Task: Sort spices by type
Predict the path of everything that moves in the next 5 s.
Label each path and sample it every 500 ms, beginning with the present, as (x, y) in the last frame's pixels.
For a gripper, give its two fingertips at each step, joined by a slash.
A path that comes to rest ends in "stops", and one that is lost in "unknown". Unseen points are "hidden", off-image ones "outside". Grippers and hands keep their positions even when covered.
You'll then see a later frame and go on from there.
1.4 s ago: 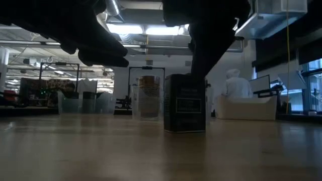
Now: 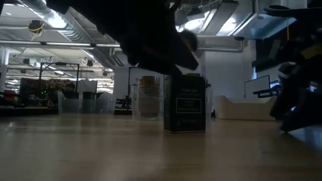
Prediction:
dark green spice tin: (185, 103) (179, 82) (174, 61) (162, 40) (124, 32) (103, 63) (103, 82) (103, 91) (102, 100) (100, 103) (100, 103)
robot's left gripper: (182, 75)/(196, 68) (181, 86)/(193, 83) (180, 89)/(185, 88) (159, 23)/(164, 19) (120, 21)/(126, 21) (103, 56)/(108, 59) (107, 75)/(111, 78) (109, 80)/(112, 81) (104, 89)/(108, 91) (105, 76)/(112, 77) (114, 49)/(117, 41)
robot's right gripper: (280, 129)/(271, 116) (259, 116)/(256, 105) (254, 111)/(252, 102) (253, 110)/(252, 101) (250, 107)/(250, 98) (249, 106)/(249, 97) (248, 105)/(249, 97) (248, 105)/(248, 96) stops

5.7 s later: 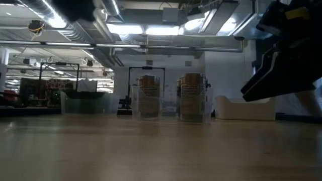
small glass jar of reddish spice with barcode: hidden hidden hidden hidden hidden hidden hidden (29, 90) (140, 84) (163, 94) (176, 103)
robot's left gripper: (93, 21)/outside outside outside outside outside outside outside (32, 82)/(16, 77) (141, 78)/(143, 73) (171, 80)/(173, 77) (176, 98)/(176, 98)
robot's right gripper: (244, 99)/(242, 93) (241, 93)/(240, 89) (243, 94)/(241, 92) (241, 91)/(239, 90) (241, 91)/(239, 90) (241, 91)/(239, 90) (249, 97)/(243, 95) (248, 95)/(241, 94) (241, 104)/(236, 96) (246, 110)/(240, 99) (248, 111)/(242, 101)

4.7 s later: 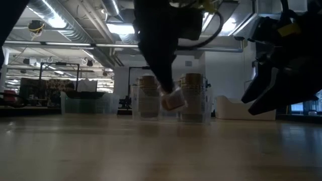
small glass jar of reddish spice with barcode: (172, 98) (179, 106) (183, 111) (183, 111) (183, 111) (183, 111) (185, 103) (199, 81) (218, 81) (232, 89) (234, 101)
robot's left gripper: (170, 91)/(171, 90) (178, 97)/(179, 97) (172, 90)/(174, 89) (122, 76)/(116, 74) (115, 94)/(112, 90) (117, 93)/(115, 89) (117, 93)/(115, 89) (117, 93)/(116, 89) (120, 91)/(120, 89) (127, 93)/(129, 91) (133, 89)/(137, 86)
robot's right gripper: (249, 112)/(243, 102) (247, 110)/(242, 101) (245, 109)/(240, 100) (197, 71)/(200, 74) (175, 86)/(182, 87) (171, 102)/(178, 101) (174, 103)/(179, 101) (197, 40)/(200, 42) (219, 55)/(223, 53) (226, 87)/(232, 86) (227, 100)/(233, 100)

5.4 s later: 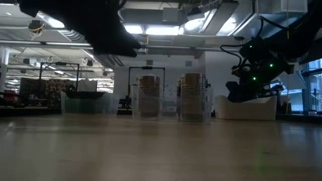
small glass jar of orange-brown spice: hidden hidden hidden hidden hidden (167, 98) (193, 82) (229, 60) (248, 71) (254, 104) (253, 112)
tall spice jar with gold lid: (192, 98) (192, 98) (192, 98) (192, 98) (192, 98) (192, 98) (192, 98) (192, 98) (190, 98) (185, 98) (184, 98)
robot's left gripper: (137, 56)/(141, 49) (144, 53)/(153, 50) (152, 85)/(160, 85) (155, 102)/(163, 102) (156, 105)/(160, 106) (162, 101)/(164, 102) (190, 76)/(192, 77) (223, 48)/(226, 47) (250, 63)/(254, 61) (249, 97)/(254, 96) (248, 101)/(255, 101)
robot's right gripper: (226, 103)/(234, 103) (221, 87)/(230, 89) (221, 88)/(230, 89) (222, 89)/(230, 89) (222, 88)/(230, 89) (223, 90)/(231, 90) (217, 77)/(223, 79) (230, 56)/(235, 57) (256, 46)/(247, 57) (274, 72)/(258, 83) (273, 87)/(259, 95)

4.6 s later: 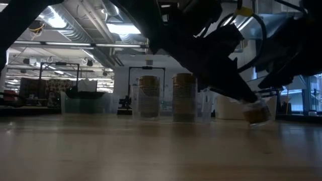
small glass jar of orange-brown spice: (256, 110) (253, 113) (253, 113) (251, 112) (250, 112) (246, 94) (242, 73) (245, 84) (249, 102) hidden hidden
tall spice jar with gold lid: (184, 98) (184, 98) (179, 98) stops
robot's left gripper: (249, 100)/(255, 99) (245, 99)/(252, 100) (228, 94)/(233, 94) (230, 93)/(234, 94) (229, 94)/(233, 95) (228, 88)/(232, 88) (227, 86)/(230, 86) stops
robot's right gripper: (275, 75)/(259, 86) (271, 84)/(256, 94) (258, 89)/(240, 96) (245, 110)/(234, 112) (243, 110)/(235, 111) (241, 88)/(237, 90) (234, 70)/(237, 70) (238, 82)/(244, 82) (242, 101)/(249, 101) (241, 106)/(250, 105) (238, 91)/(245, 90)

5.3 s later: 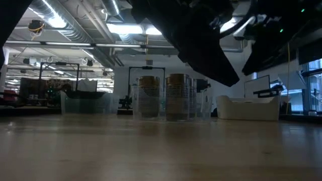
small glass jar of brown spice: hidden hidden hidden hidden hidden hidden hidden hidden (268, 68) (247, 76) (240, 94)
robot's left gripper: (232, 84)/(237, 82) (239, 78)/(250, 71) (239, 67)/(262, 56) (244, 53)/(274, 37) (246, 51)/(277, 33) (245, 52)/(276, 35) (246, 51)/(277, 34) (236, 45)/(263, 27) (205, 48)/(218, 40) (164, 59)/(167, 63) (121, 66)/(118, 79)
robot's right gripper: (242, 73)/(245, 75) (293, 47)/(274, 62) outside outside outside outside outside outside outside/(310, 63) (251, 76)/(250, 72) (238, 91)/(241, 88)

